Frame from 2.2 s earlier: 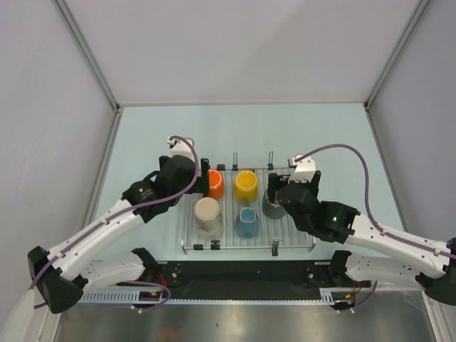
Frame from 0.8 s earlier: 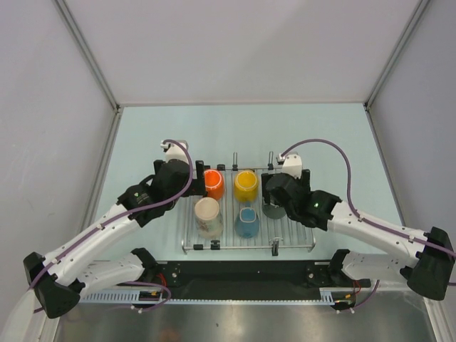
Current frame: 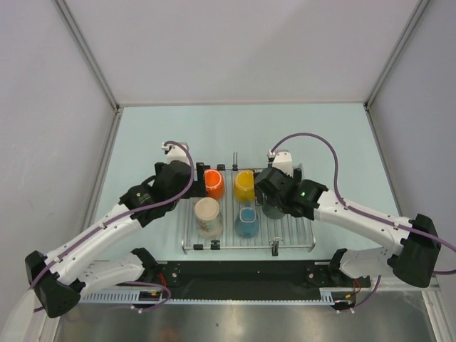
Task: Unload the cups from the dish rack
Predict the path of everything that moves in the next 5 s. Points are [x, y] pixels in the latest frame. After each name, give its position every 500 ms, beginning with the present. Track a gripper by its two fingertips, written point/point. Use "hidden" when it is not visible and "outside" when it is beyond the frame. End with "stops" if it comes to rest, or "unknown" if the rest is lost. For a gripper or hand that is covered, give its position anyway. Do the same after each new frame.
dark grey mug: [274, 204] [274, 204] [274, 203] [273, 204] [274, 198] [276, 187] [278, 176] [271, 165] [261, 156] [249, 155] [240, 159]
robot's left gripper: [177, 182]/[203, 182] [178, 183]/[204, 184] [179, 185]/[205, 185] [179, 186]/[205, 187] [179, 186]/[205, 187] [181, 186]/[206, 186] [185, 176]/[211, 176] [210, 154]/[233, 155] [231, 161]/[244, 165] [237, 159]/[248, 164] [245, 164]/[245, 164]
robot's right gripper: [261, 194]/[287, 191] [265, 196]/[292, 194] [263, 196]/[289, 193] [262, 199]/[287, 197] [264, 202]/[289, 200] [263, 191]/[289, 189] [269, 170]/[296, 170] [260, 142]/[276, 150] [257, 140]/[260, 147] [246, 144]/[248, 151] [237, 148]/[237, 154]

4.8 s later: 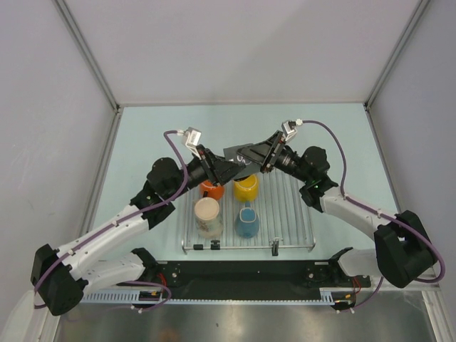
dark grey mug: [240, 160] [240, 157] [238, 159] [222, 156] [191, 149] [159, 151] [161, 158] [165, 162] stops
robot's left gripper: [240, 162]/[245, 165] [245, 163]/[246, 164] [247, 165]/[247, 166] [229, 159]/[230, 159] [190, 132]/[191, 132] [160, 142]/[161, 141] [173, 154]/[174, 154] [176, 161]/[177, 161] [166, 159]/[181, 154] [168, 140]/[190, 134] [161, 155]/[184, 149]
robot's right gripper: [238, 150]/[240, 157] [237, 147]/[237, 153] [242, 149]/[242, 155] [264, 133]/[265, 142] [277, 126]/[290, 137] [285, 158]/[309, 167] [285, 167]/[311, 174] [280, 169]/[306, 175] [278, 170]/[304, 175] [262, 173]/[288, 173] [237, 176]/[262, 171]

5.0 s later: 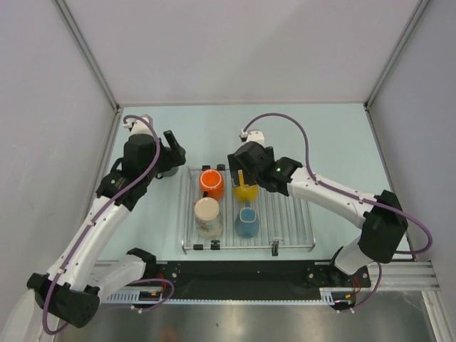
yellow mug: [246, 186] [246, 186] [246, 186] [246, 188] [248, 186] [253, 164] [247, 157] [242, 155] [233, 160] [225, 160] [223, 164]
robot's left gripper: [161, 157]/[184, 150] [161, 165]/[183, 159] [161, 167]/[184, 161] [162, 167]/[184, 162] [164, 168]/[185, 162] [171, 164]/[192, 158] [198, 154]/[212, 153] [205, 153]/[213, 156] [217, 161]/[222, 166] [229, 169]/[233, 173] [231, 170]/[232, 170]
robot's right gripper: [236, 177]/[261, 171] [232, 180]/[257, 174] [233, 184]/[257, 178] [235, 184]/[256, 179] [237, 183]/[260, 179] [251, 155]/[272, 157] [247, 148]/[255, 152] [244, 147]/[245, 152] [234, 152]/[236, 157] [227, 153]/[228, 158] [224, 157]/[225, 161]

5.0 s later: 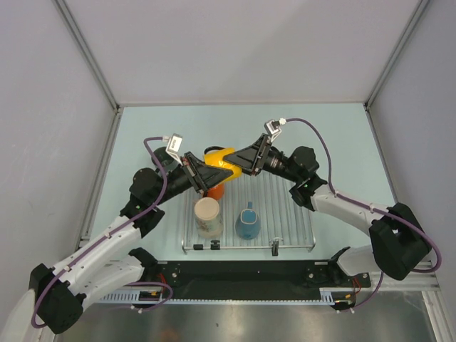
yellow mug: [223, 165] [220, 165] [202, 152] hidden [161, 180] [166, 186] stops
robot's left gripper: [231, 170]/[232, 170] [230, 170]/[231, 171] [205, 151]/[208, 151] [160, 167]/[163, 167] [172, 182]/[175, 182] [177, 188]/[180, 188] [177, 189]/[179, 188] [164, 178]/[182, 173] [151, 160]/[174, 152] [152, 177]/[176, 169] [153, 177]/[176, 169]
robot's right gripper: [224, 157]/[225, 161] [235, 152]/[242, 157] [269, 140]/[289, 147] [277, 158]/[301, 164] [277, 164]/[301, 170] [278, 164]/[301, 170] [278, 166]/[301, 172] [276, 168]/[299, 173] [228, 165]/[253, 161] [203, 177]/[226, 167] [201, 181]/[224, 171]

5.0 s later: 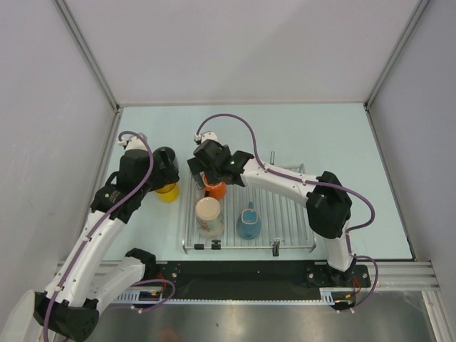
orange mug: [214, 185] [213, 185] [216, 186] [233, 163] [257, 153] [249, 155] [238, 161] [232, 165] [229, 168] [207, 164] [141, 156]
robot's left gripper: [153, 177]/[176, 170] [153, 178]/[177, 170] [154, 178]/[177, 170] [157, 172]/[181, 163] [183, 161]/[201, 154] [209, 161]/[217, 158] [223, 165]/[230, 166] [232, 168]/[235, 169] [235, 168]/[235, 168] [218, 163]/[219, 163] [142, 159]/[144, 159]
robot's right gripper: [201, 181]/[224, 171] [204, 183]/[222, 176] [205, 183]/[226, 175] [224, 159]/[246, 154] [253, 147]/[267, 153] [253, 145]/[251, 152] [243, 153]/[241, 158] [234, 159]/[232, 164] [234, 158]/[232, 162] [270, 129]/[276, 136] [272, 146]/[290, 154]

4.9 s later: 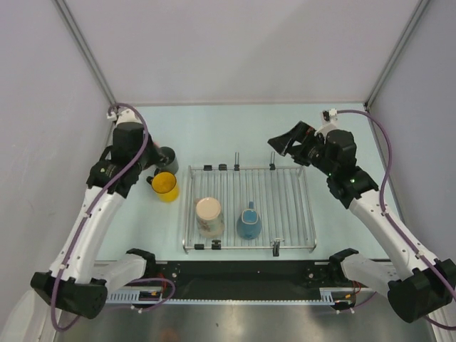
orange mug: [145, 151] [131, 169] [132, 180] [133, 183] stops
robot's left gripper: [157, 149]/[158, 149] [137, 168]/[138, 167] [141, 175]/[142, 174] [143, 180]/[144, 179] [137, 187]/[150, 179] [122, 176]/[140, 162] [147, 180]/[169, 168] [176, 192]/[201, 189] [197, 202]/[225, 204] [196, 208]/[223, 208] [199, 214]/[223, 215]
robot's right gripper: [270, 140]/[287, 148] [272, 157]/[292, 164] [273, 161]/[293, 168] [272, 163]/[292, 169] [271, 165]/[291, 171] [266, 169]/[287, 174] [257, 178]/[280, 179] [254, 183]/[278, 182] [256, 183]/[280, 182] stops

